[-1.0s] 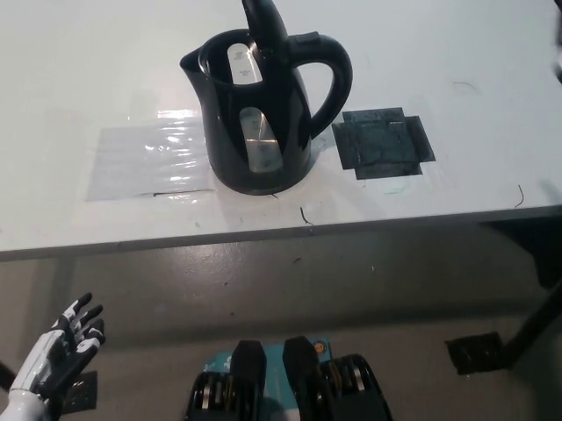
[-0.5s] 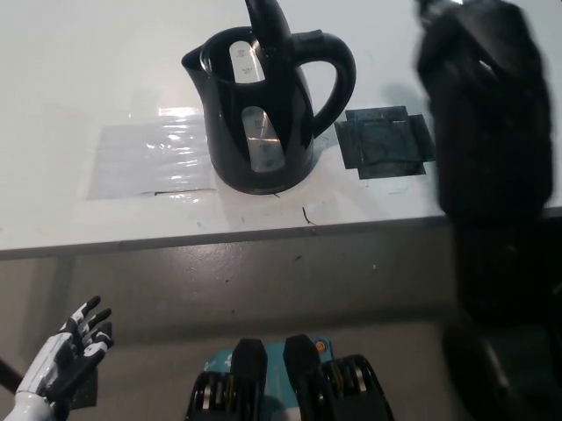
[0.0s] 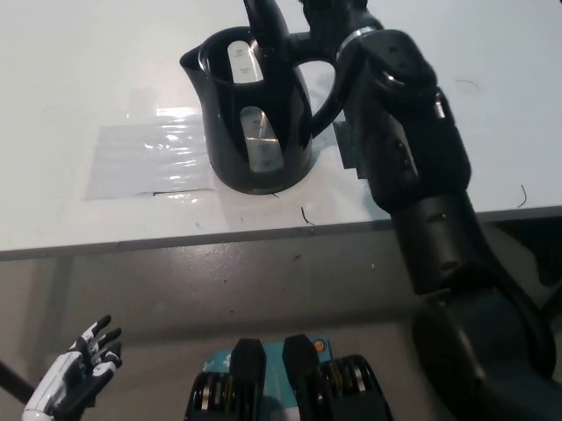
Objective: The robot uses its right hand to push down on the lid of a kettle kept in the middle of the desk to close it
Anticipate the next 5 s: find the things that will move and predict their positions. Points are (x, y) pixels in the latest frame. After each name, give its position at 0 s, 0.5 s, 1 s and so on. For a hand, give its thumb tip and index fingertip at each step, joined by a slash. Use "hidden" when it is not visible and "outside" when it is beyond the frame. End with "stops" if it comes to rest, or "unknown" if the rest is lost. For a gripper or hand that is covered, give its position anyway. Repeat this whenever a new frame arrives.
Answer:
black kettle lid: (264, 17) (236, 45) (244, 31) (240, 53) (242, 52) (235, 52) (230, 51) (238, 56) (238, 55) stops
left robot hand: (119, 345)/(109, 318) (136, 364)/(126, 338) (143, 359)/(134, 333) (141, 354)/(132, 328) (144, 355)/(135, 328) (152, 355)/(144, 329) (167, 352)/(159, 325) (170, 339)/(162, 311) (167, 342)/(160, 314) (164, 352)/(156, 325) (161, 357)/(153, 330)
right robot hand: outside outside outside (208, 1)/(232, 2) (210, 6)/(239, 5) (200, 7)/(224, 11) (194, 5)/(220, 10) (217, 11)/(244, 14) (220, 16)/(250, 11) (270, 68)/(305, 15) (436, 156)/(477, 122)

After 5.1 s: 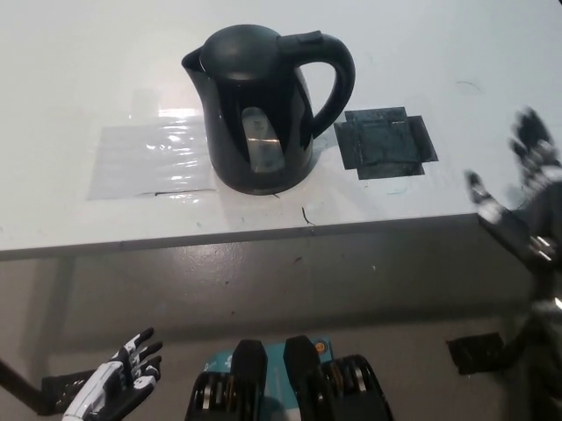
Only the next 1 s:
left robot hand: (160, 358)/(152, 331) (128, 341)/(119, 314) (121, 329)/(112, 302)

